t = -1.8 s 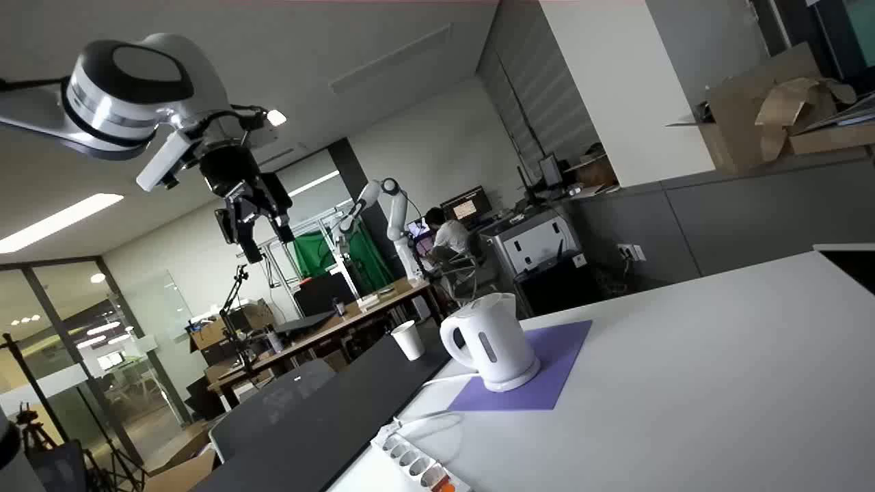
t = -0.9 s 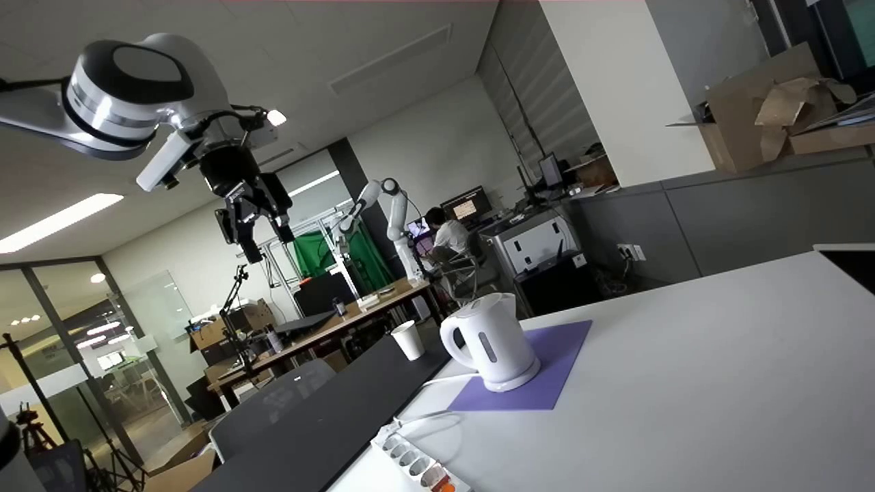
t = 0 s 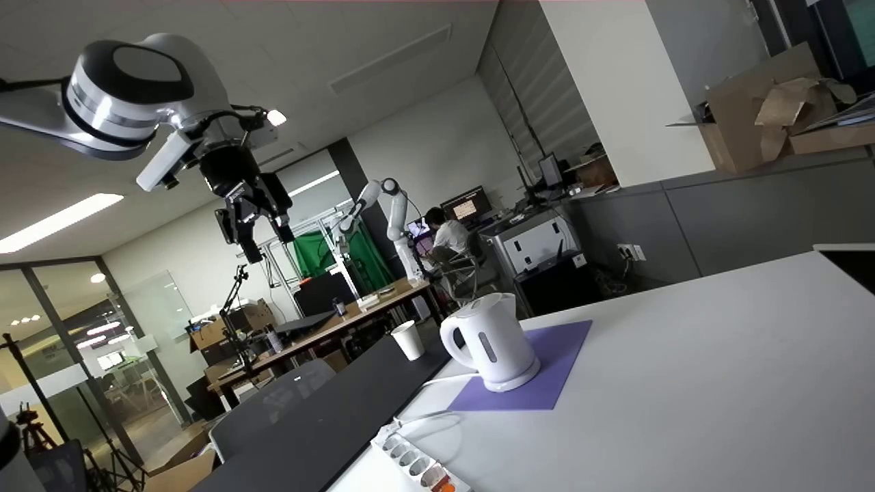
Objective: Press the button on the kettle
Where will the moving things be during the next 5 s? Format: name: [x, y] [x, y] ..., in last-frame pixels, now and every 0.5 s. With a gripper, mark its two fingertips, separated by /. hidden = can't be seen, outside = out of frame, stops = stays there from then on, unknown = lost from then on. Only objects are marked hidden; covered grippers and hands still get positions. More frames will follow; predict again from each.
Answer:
gripper: [289, 241]/[259, 260] [321, 235]/[291, 254] [371, 244]/[346, 261] [387, 253]/[377, 261] [389, 256]/[388, 256] stops

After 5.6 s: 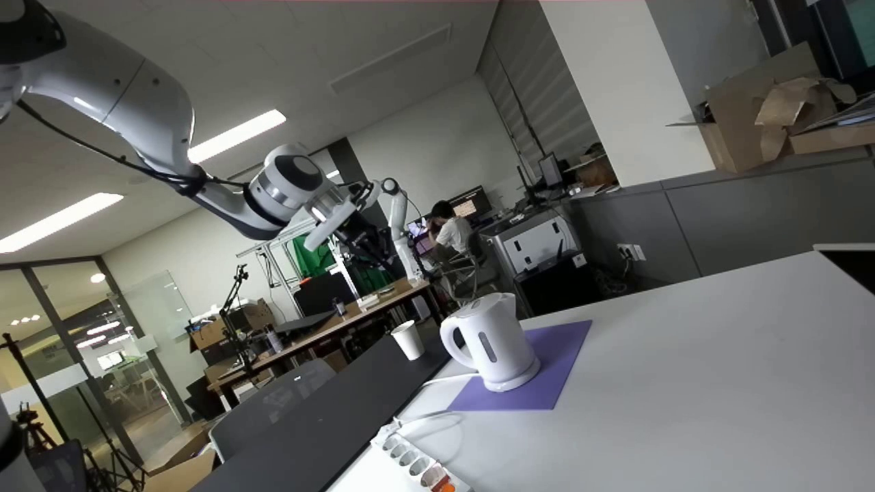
gripper: [396, 272]/[396, 272] [401, 278]/[400, 278] [406, 282]/[406, 283] [416, 291]/[416, 291] [416, 292]/[416, 292] [416, 292]/[416, 292] [416, 292]/[416, 292] [418, 295]/[418, 295] [422, 299]/[422, 300] [425, 303]/[425, 303] [427, 309]/[426, 310]

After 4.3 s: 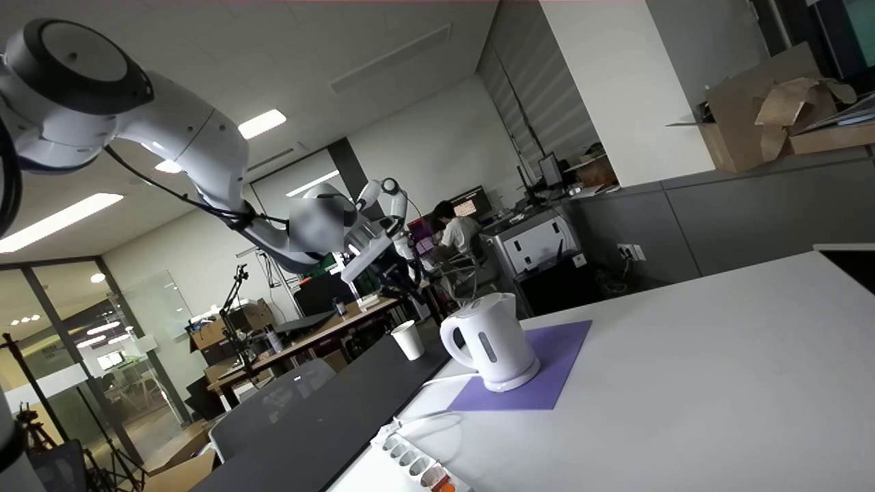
gripper: [424, 302]/[424, 302] [426, 308]/[426, 308] [427, 312]/[427, 313] [428, 314]/[427, 314] [428, 315]/[428, 315] [433, 316]/[433, 316] [437, 318]/[437, 318] [436, 318]/[436, 318] [437, 320]/[437, 321] stops

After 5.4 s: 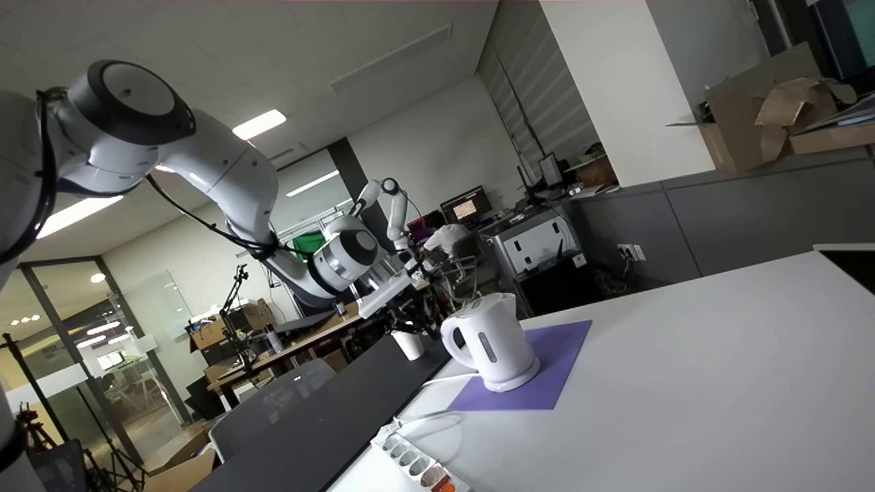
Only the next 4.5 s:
gripper: [437, 337]/[437, 337] [436, 327]/[436, 327] [436, 317]/[436, 317] [440, 318]/[440, 318] [441, 320]/[441, 320] [440, 322]/[440, 322] [438, 334]/[437, 334] [431, 322]/[431, 323] [418, 290]/[418, 290] [420, 273]/[409, 282]

